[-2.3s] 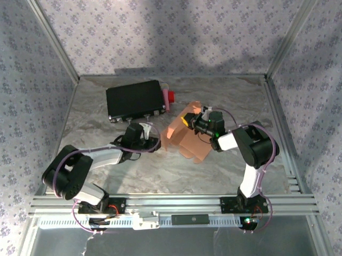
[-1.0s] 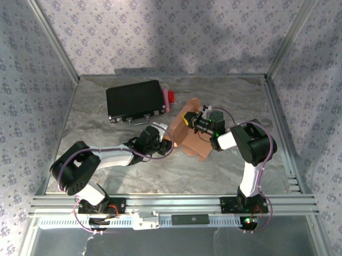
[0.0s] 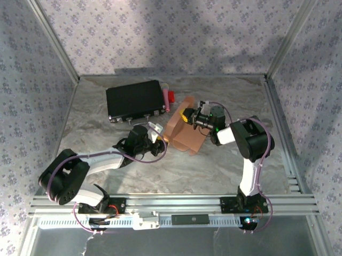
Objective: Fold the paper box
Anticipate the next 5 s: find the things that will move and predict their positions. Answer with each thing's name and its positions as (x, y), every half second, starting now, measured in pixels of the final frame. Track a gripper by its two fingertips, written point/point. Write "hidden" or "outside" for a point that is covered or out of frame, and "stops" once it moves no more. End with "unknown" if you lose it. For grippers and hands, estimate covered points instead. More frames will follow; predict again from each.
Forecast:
orange paper box: (185, 128) (185, 129) (185, 129) (186, 129) (187, 129) (187, 128) (181, 128) (172, 129) (171, 130) stops
robot's left gripper: (163, 139)/(168, 142) (162, 141)/(166, 144) (163, 143)/(166, 145) (163, 139)/(167, 142) (165, 138)/(169, 141) (167, 139)/(171, 141) (163, 134)/(167, 136) (153, 133)/(156, 135) (148, 134)/(154, 136) (147, 134)/(155, 136) (149, 135)/(157, 137)
robot's right gripper: (179, 113)/(179, 113) (179, 115)/(179, 115) (178, 115)/(178, 115) (178, 115)/(178, 115) (178, 114)/(178, 114) (178, 113)/(178, 114) (171, 114)/(171, 114) (163, 115)/(163, 115) stops

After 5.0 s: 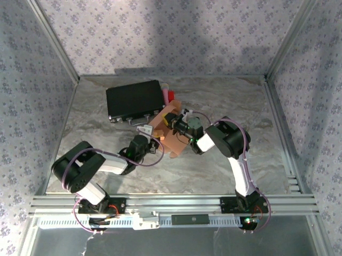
orange paper box: (169, 130) (168, 130) (168, 130) (167, 132) (166, 134) (164, 129) (161, 137) (159, 142) (159, 144) stops
robot's left gripper: (149, 135)/(157, 137) (147, 135)/(155, 136) (147, 132)/(154, 132) (148, 130)/(150, 130) (147, 129)/(147, 129) (142, 118)/(143, 118) (139, 126)/(139, 126) (140, 135)/(140, 135) stops
robot's right gripper: (162, 116)/(162, 116) (162, 116)/(162, 116) (161, 116)/(161, 116) (162, 116)/(162, 116) (161, 117)/(161, 119) (175, 107)/(178, 116) (187, 103)/(194, 111) (168, 113)/(177, 119) (168, 113)/(177, 119) (162, 116)/(170, 121) (162, 117)/(170, 123)

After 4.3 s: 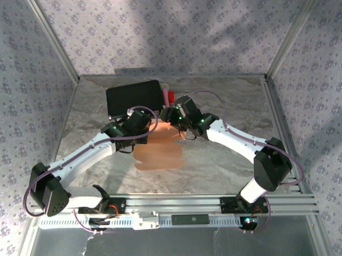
orange paper box: (159, 146) (159, 145) (159, 145) (159, 143) (159, 143) (159, 143) (159, 144) (161, 139) (163, 134) stops
robot's left gripper: (139, 134)/(140, 134) (139, 133)/(140, 133) (138, 133)/(139, 133) (138, 132)/(139, 132) (139, 132)/(140, 132) (139, 132)/(140, 132) (139, 132)/(140, 132) (139, 126)/(139, 126) (147, 124)/(147, 124) stops
robot's right gripper: (163, 116)/(172, 121) (161, 116)/(168, 121) (172, 123)/(182, 127) (172, 135)/(182, 139) (169, 131)/(176, 133) (164, 134)/(171, 135) (162, 133)/(170, 134) (204, 108)/(212, 109) (194, 118)/(196, 118) (191, 118)/(193, 118) (188, 121)/(189, 121)

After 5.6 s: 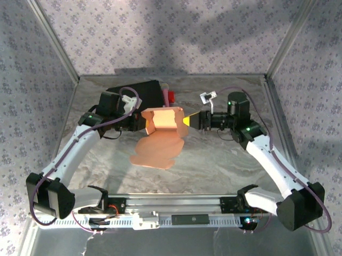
orange paper box: (160, 137) (161, 137) (162, 137) (165, 136) (167, 135) stops

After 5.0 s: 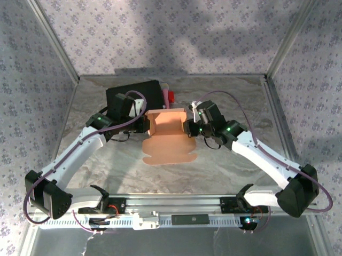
orange paper box: (168, 137) (169, 137) (170, 136) (171, 135) (172, 135) (173, 135) (173, 135) (173, 137) (176, 137) stops
robot's left gripper: (149, 125)/(149, 125) (149, 126)/(149, 126) (149, 125)/(149, 125) (150, 124)/(150, 124) (152, 124)/(153, 124) (154, 124)/(154, 124) (154, 123)/(155, 123) (155, 124)/(156, 124) stops
robot's right gripper: (184, 126)/(186, 125) (185, 125)/(185, 125) (182, 126)/(185, 126) (184, 124)/(186, 123) (187, 124)/(188, 124) (183, 121)/(192, 120) (189, 120)/(191, 120) (185, 113)/(196, 112) (190, 113)/(193, 112) (193, 113)/(194, 113) (186, 115)/(197, 114)

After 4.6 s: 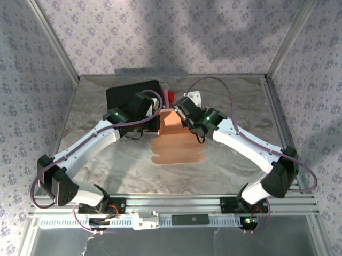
orange paper box: (177, 137) (176, 137) (174, 137) (172, 138) (171, 138) stops
robot's left gripper: (158, 125)/(158, 125) (157, 124)/(158, 125) (157, 124)/(158, 124) (156, 125)/(157, 125) (156, 126)/(159, 126) (157, 127)/(159, 127) (158, 127)/(159, 127) (158, 129)/(159, 129) (155, 128)/(161, 129) (150, 123)/(159, 124) (150, 122)/(157, 123)
robot's right gripper: (193, 113)/(194, 113) (187, 116)/(197, 116) (191, 120)/(193, 120) (190, 122)/(191, 122) (190, 123)/(191, 123) (190, 123)/(191, 123) (191, 124)/(191, 124) (190, 125)/(191, 125) (190, 124)/(190, 124) (187, 123)/(188, 123) (186, 123)/(187, 123)

